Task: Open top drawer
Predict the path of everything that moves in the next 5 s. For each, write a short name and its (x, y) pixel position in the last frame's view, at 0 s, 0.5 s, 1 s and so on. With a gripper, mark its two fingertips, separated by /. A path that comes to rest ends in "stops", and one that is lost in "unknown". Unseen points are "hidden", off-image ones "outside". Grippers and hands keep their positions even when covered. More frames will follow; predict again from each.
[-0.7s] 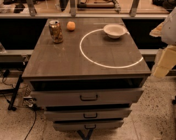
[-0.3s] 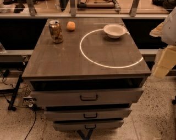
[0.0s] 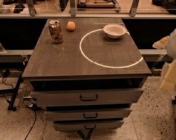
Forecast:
gray top drawer: (88, 96) (88, 96) (88, 96) (88, 96) (88, 96) (88, 96) (88, 96) (88, 96) (88, 96) (88, 97) (88, 100)
robot gripper with yellow fingers: (153, 46)/(162, 90) (151, 61)/(162, 106) (147, 69)/(157, 114) (141, 75)/(149, 118) (133, 83)/(139, 125) (122, 85)/(127, 126) (115, 85)/(120, 124) (110, 84)/(116, 122) (108, 86)/(111, 116) (107, 90)/(108, 106) (109, 98)/(110, 106)

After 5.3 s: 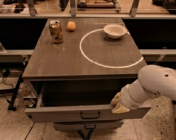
gray top drawer: (88, 102) (88, 102) (88, 102) (88, 102) (88, 102) (88, 102) (88, 102) (88, 103) (88, 107) (88, 112) (89, 117)
robot gripper with yellow fingers: (111, 104)/(112, 111) (113, 102)/(114, 113) (117, 95)/(123, 120) (121, 91)/(127, 119) (120, 97)/(122, 101) (115, 97)/(116, 100) (112, 99)/(113, 101) (113, 103)/(114, 105) (118, 109)/(119, 112) (124, 122)/(126, 125) (130, 132)/(131, 135)

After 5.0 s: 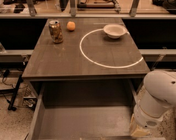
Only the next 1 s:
robot gripper with yellow fingers: (130, 132)/(131, 135) (130, 126)/(132, 129) (130, 109)/(131, 112)

